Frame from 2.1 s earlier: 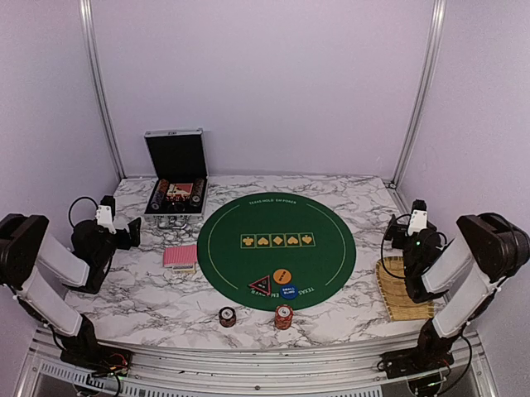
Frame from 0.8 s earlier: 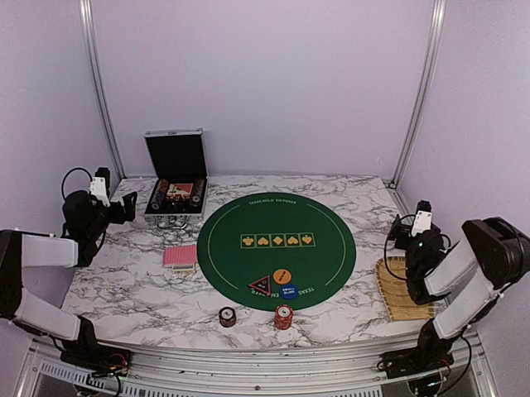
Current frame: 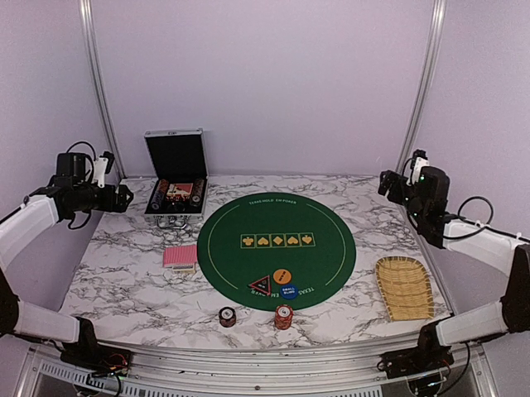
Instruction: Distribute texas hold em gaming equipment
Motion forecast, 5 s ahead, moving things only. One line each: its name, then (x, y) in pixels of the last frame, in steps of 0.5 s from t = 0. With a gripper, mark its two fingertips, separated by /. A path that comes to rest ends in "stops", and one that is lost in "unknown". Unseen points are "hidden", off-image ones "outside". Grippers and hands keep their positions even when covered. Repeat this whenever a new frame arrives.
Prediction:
black and red triangular marker: (262, 285) (262, 285) (262, 285) (262, 285) (261, 285) (258, 282) (254, 279) (245, 270) (232, 254) (225, 247) (222, 246)
robot's left gripper: (106, 193)/(133, 196) (107, 207)/(133, 211) (113, 203)/(137, 208) (117, 204)/(140, 211) (116, 201)/(140, 208) (120, 200)/(143, 207) (120, 196)/(143, 204) (120, 194)/(142, 202) (121, 197)/(144, 205) stops
robot's right gripper: (380, 173)/(406, 183) (289, 198)/(316, 193) (259, 232)/(281, 222) (249, 269)/(270, 255) (255, 292)/(275, 277) (259, 295)/(273, 284) (257, 293)/(267, 285) (248, 275)/(256, 270) (236, 257)/(242, 254) (228, 252)/(236, 248) (220, 253)/(228, 248)

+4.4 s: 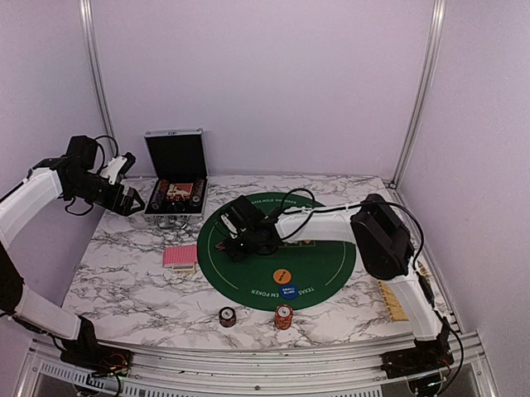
robot's right gripper: (231, 252)/(237, 249) (221, 254)/(229, 248) (232, 257)/(252, 244) (271, 279)/(295, 266) (272, 282)/(292, 272) (276, 281)/(292, 273) (280, 269)/(292, 264) (282, 260)/(298, 253) (280, 279)/(295, 273) (278, 275)/(292, 270) (280, 264)/(292, 261)

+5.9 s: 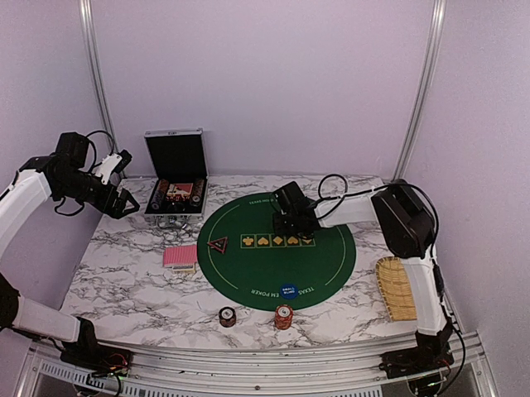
robot's left gripper: (117, 196)/(138, 208) (117, 196)/(138, 208) (116, 199)/(136, 211) (117, 202)/(136, 215) (117, 204)/(136, 216) (119, 206)/(138, 219) (119, 207)/(138, 220) (119, 209)/(137, 222) (118, 209)/(137, 223) (118, 209)/(137, 222) (118, 205)/(136, 218)
robot's right gripper: (280, 224)/(289, 224) (276, 245)/(298, 238) (280, 274)/(301, 263) (278, 287)/(297, 272) (284, 287)/(301, 273) (295, 287)/(312, 275) (310, 285)/(328, 274) (301, 275)/(321, 263) (281, 292)/(301, 277) (280, 297)/(299, 283) (299, 291)/(316, 280)

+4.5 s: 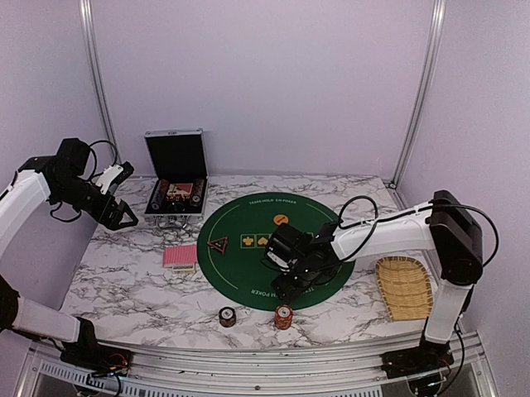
blue small blind button: hidden hidden (301, 281) hidden hidden (320, 285) stops
robot's right gripper: (279, 297)/(298, 282) (298, 291)/(315, 280) (293, 282)/(311, 271) (286, 281)/(300, 272) (299, 282)/(311, 275) (310, 283)/(323, 275) (271, 273)/(297, 253) (270, 313)/(291, 289) (274, 322)/(291, 301) (275, 320)/(289, 304) (277, 318)/(286, 307)

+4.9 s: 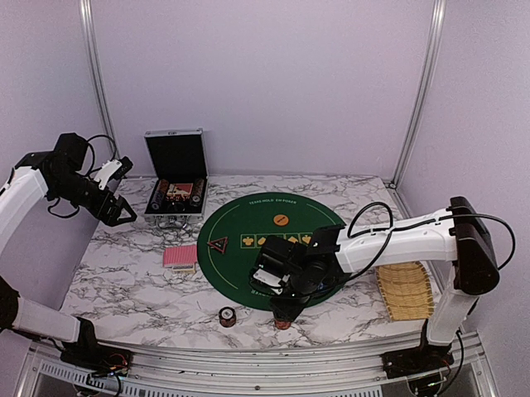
small stack of red poker chips: (284, 313) (284, 313) (284, 313) (284, 313) (284, 313) hidden hidden hidden (299, 222) stops
robot's right gripper: (277, 318)/(286, 307) (277, 318)/(285, 307) (276, 318)/(285, 307) (274, 318)/(285, 306) (276, 318)/(285, 307) (274, 309)/(283, 298) (276, 223)/(288, 218) (298, 223)/(308, 220) (293, 222)/(304, 219) (293, 223)/(306, 219) (289, 220)/(306, 216)

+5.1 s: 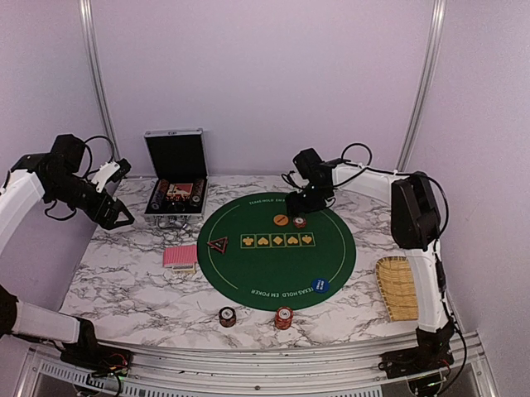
small stack of red poker chips: (284, 316) (284, 316) (284, 316) (284, 316) hidden hidden hidden hidden (284, 316) (266, 299) (243, 279)
robot's right gripper: (288, 215)/(305, 210) (269, 240)/(292, 228) (254, 280)/(279, 256) (260, 311)/(282, 285) (272, 324)/(291, 301) (274, 326)/(291, 305) (275, 326)/(288, 308) (276, 324)/(286, 311) (277, 323)/(285, 313) (260, 305)/(268, 294) (230, 284)/(239, 276)

